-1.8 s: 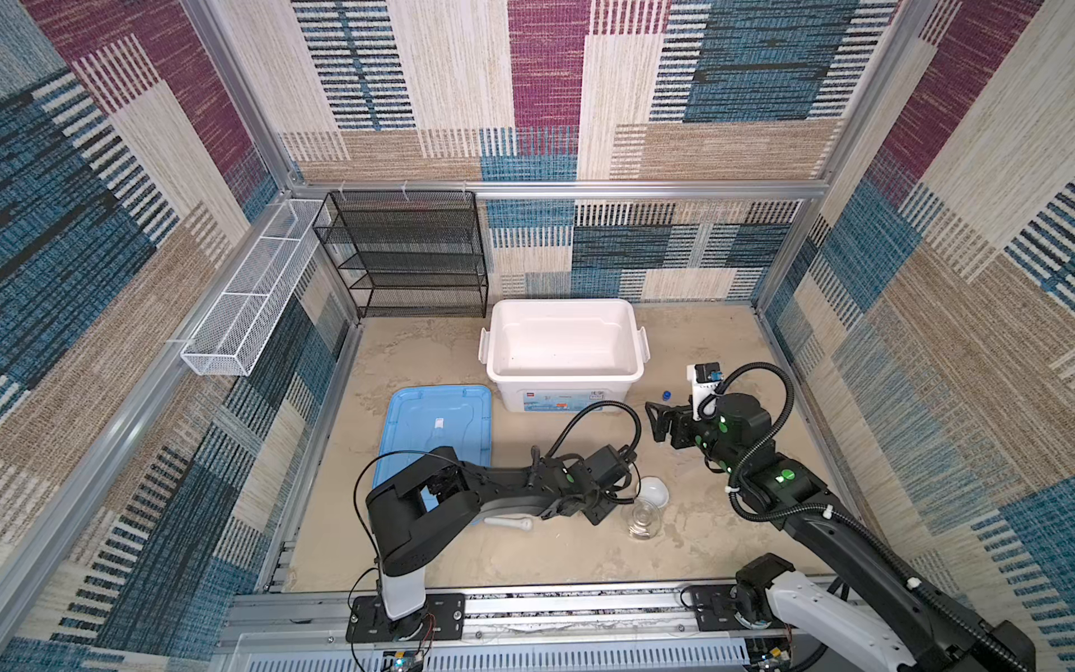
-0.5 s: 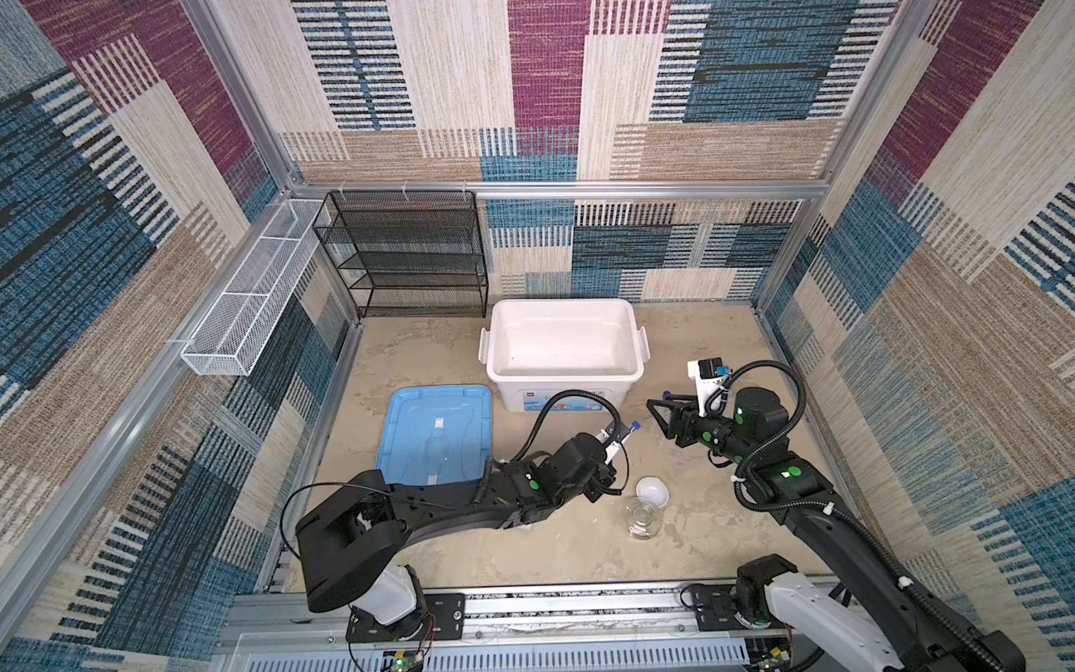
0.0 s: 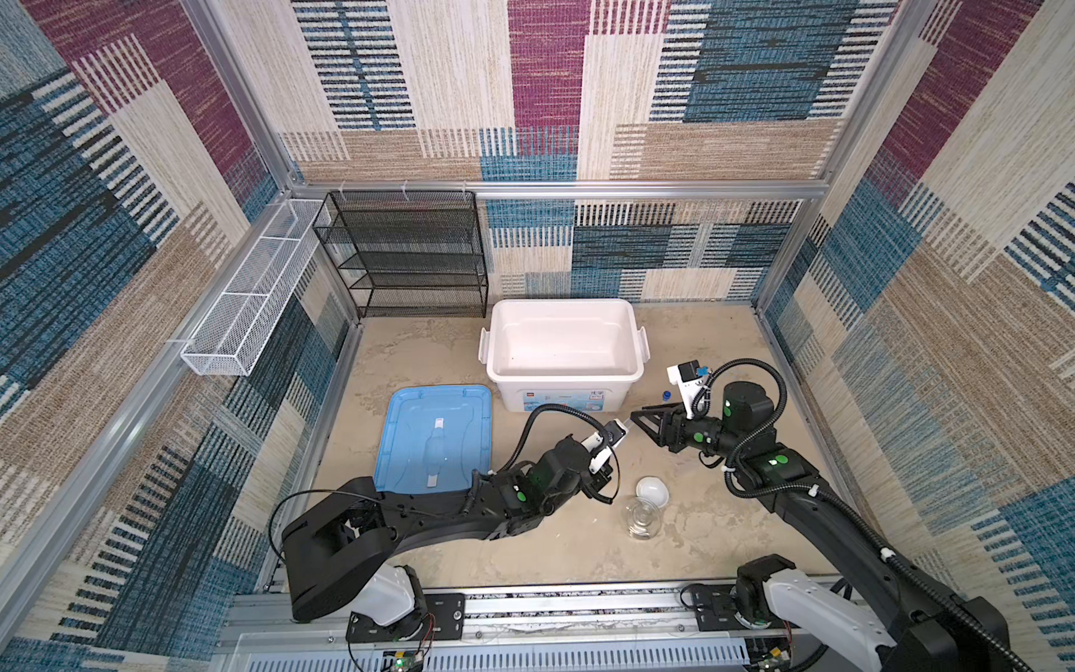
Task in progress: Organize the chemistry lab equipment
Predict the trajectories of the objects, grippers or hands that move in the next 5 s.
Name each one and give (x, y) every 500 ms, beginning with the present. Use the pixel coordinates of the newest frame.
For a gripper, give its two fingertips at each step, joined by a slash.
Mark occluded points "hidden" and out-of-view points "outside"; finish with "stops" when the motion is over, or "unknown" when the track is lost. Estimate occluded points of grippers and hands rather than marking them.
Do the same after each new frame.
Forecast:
blue-capped test tube: (623, 427) (621, 427) (637, 427) (654, 428) (675, 431) (690, 433) stops
robot's left gripper: (607, 441)/(611, 445) (608, 439)/(612, 443) (609, 440)/(613, 444) (583, 423)/(615, 452) (575, 425)/(608, 454) (571, 427)/(604, 455) (569, 430)/(602, 458) stops
robot's right gripper: (632, 415)/(642, 411) (627, 415)/(633, 412) (629, 416)/(632, 415) (648, 418)/(653, 418) (679, 419)/(685, 420) (692, 416)/(700, 417) stops

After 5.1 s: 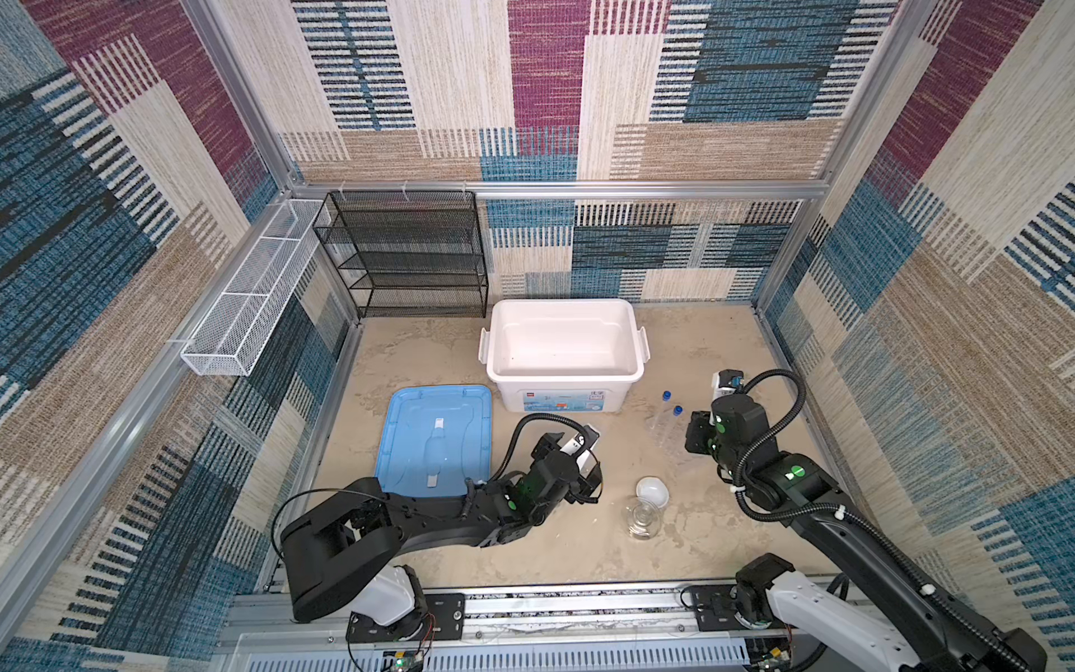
robot's left gripper: (564, 436)/(597, 463) (562, 438)/(596, 465) (560, 437)/(593, 464) (560, 437)/(593, 464) (559, 437)/(593, 464) (555, 438)/(589, 464) (547, 439)/(581, 467) (557, 452)/(588, 483) (611, 477)/(633, 510) (633, 487)/(651, 517) (639, 491)/(655, 517)
robot's right gripper: (693, 415)/(701, 416) (693, 416)/(700, 417) (690, 417)/(698, 418) (686, 422)/(694, 422) (684, 423)/(692, 423) (673, 420)/(702, 422) (659, 413)/(703, 411) (651, 407)/(694, 401) (658, 403)/(703, 400) stops

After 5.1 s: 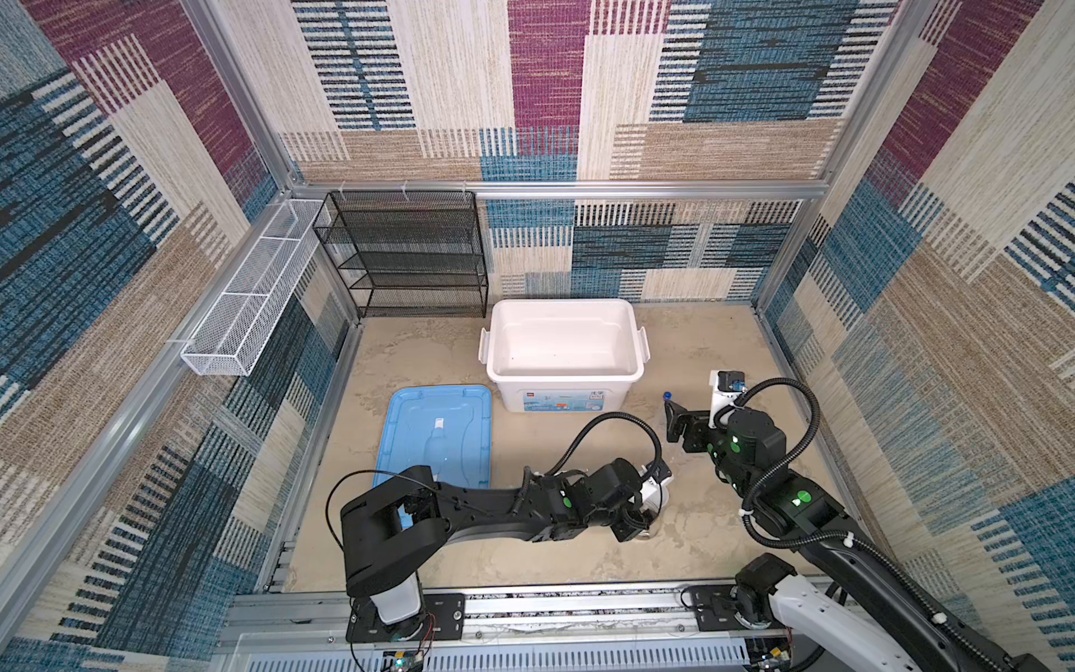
clear glass flask: (643, 517) (643, 517) (641, 515) (635, 510) (614, 478) (585, 430) (556, 381) (534, 351) (531, 350) stops
robot's left gripper: (641, 491)/(656, 516) (640, 494)/(654, 516) (640, 498)/(648, 511) (631, 494)/(638, 504) (623, 486)/(630, 496) (600, 438)/(607, 447) (554, 361)/(564, 368) (528, 328)/(537, 332) stops
robot's right gripper: (667, 402)/(713, 401) (668, 402)/(714, 401) (668, 402)/(714, 401) (668, 403)/(714, 402) (663, 405)/(707, 403) (658, 405)/(701, 402) (652, 402)/(692, 398) stops

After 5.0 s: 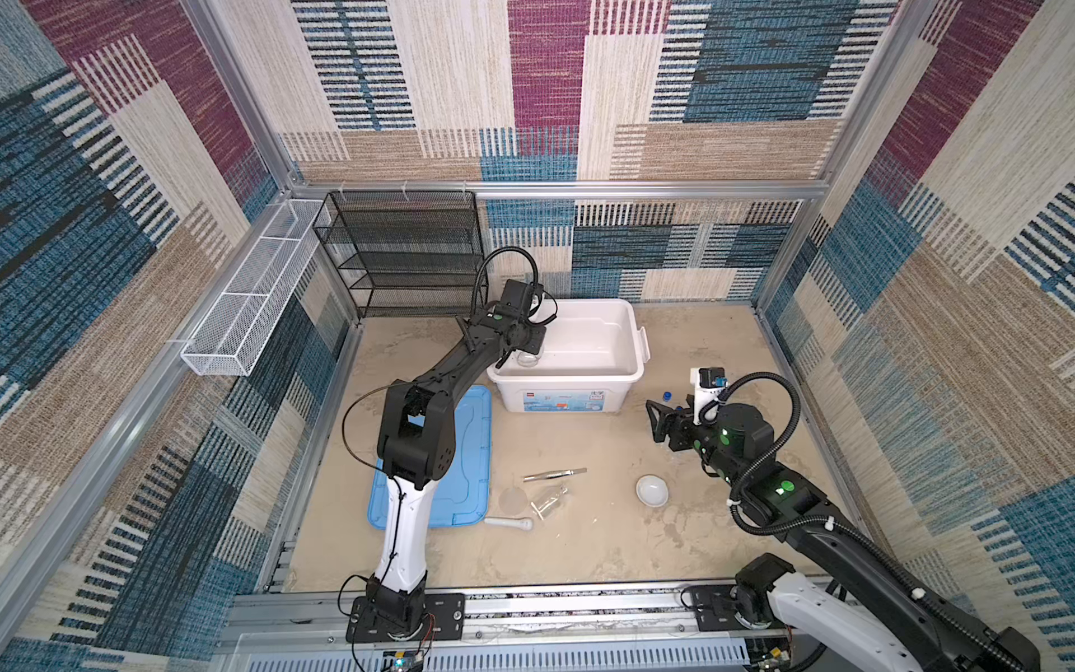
robot's left gripper: (527, 334)/(535, 337) (523, 336)/(531, 339) (521, 340)/(537, 344) (524, 321)/(552, 329) (516, 313)/(553, 326) (516, 377)/(555, 399) (531, 434)/(563, 466) (534, 474)/(562, 507) (534, 482)/(561, 515) (534, 486)/(559, 518) (539, 493)/(560, 520)
robot's right gripper: (648, 403)/(686, 398) (648, 403)/(686, 399) (648, 404)/(687, 400) (642, 408)/(678, 401) (634, 413)/(665, 403) stops

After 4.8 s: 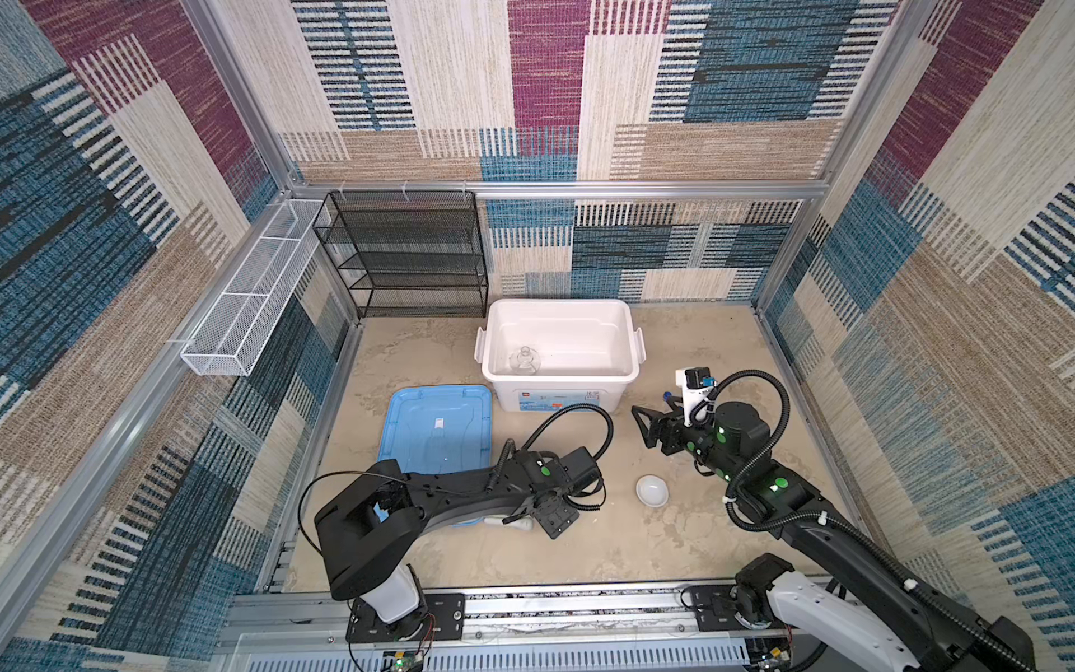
robot's left gripper: (537, 491)/(560, 519) (542, 497)/(560, 519) (548, 497)/(562, 513) (562, 465)/(577, 481) (572, 444)/(585, 461) (574, 437)/(588, 454) stops
robot's right gripper: (633, 409)/(666, 400) (633, 409)/(666, 400) (633, 409)/(667, 400) (623, 410)/(653, 398) (602, 423)/(625, 408) (596, 431)/(615, 418) (593, 434)/(610, 420) (591, 436)/(602, 426) stops

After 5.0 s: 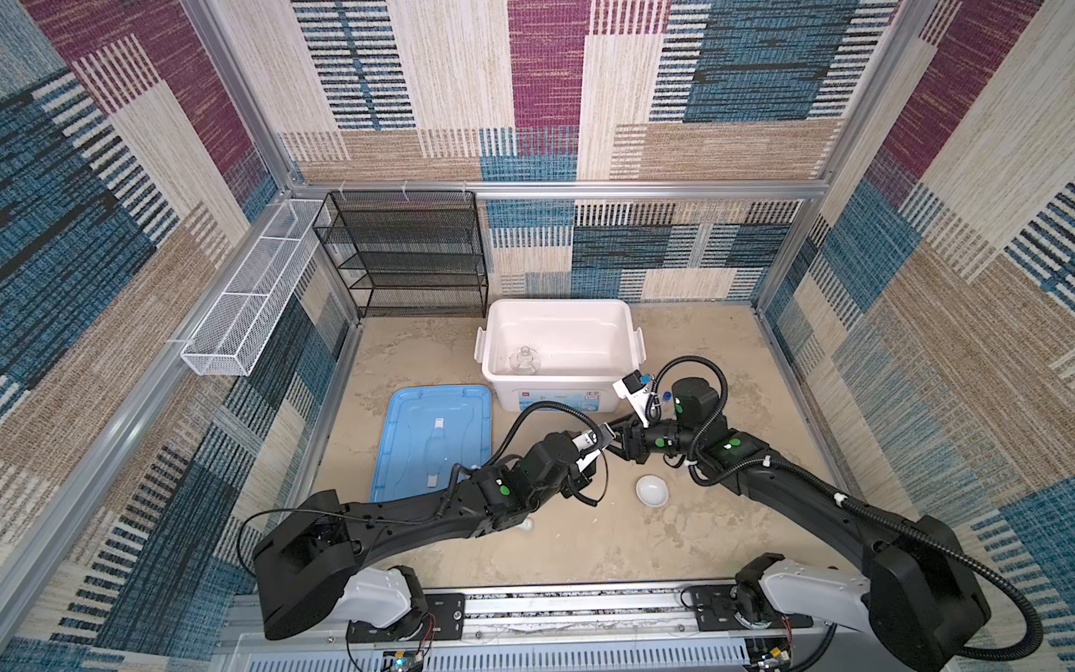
clay wire triangle: (603, 437) (594, 432) (589, 411) (580, 381) (556, 364) (531, 360) hidden hidden hidden hidden hidden
robot's left gripper: (579, 434)/(593, 453) (555, 417)/(588, 450) (490, 386)/(536, 405) (459, 365)/(505, 371) (464, 366)/(494, 364) (490, 367)/(503, 366) (505, 374)/(516, 373) (496, 373)/(513, 371) (490, 377)/(509, 375) (486, 384)/(505, 382) (482, 394)/(503, 392)
robot's right gripper: (591, 439)/(597, 432) (592, 426)/(599, 420) (591, 408)/(598, 403) (583, 366)/(591, 360) (538, 328)/(547, 320) (516, 340)/(524, 331) (516, 362)/(523, 353) (521, 378)/(527, 368) stops

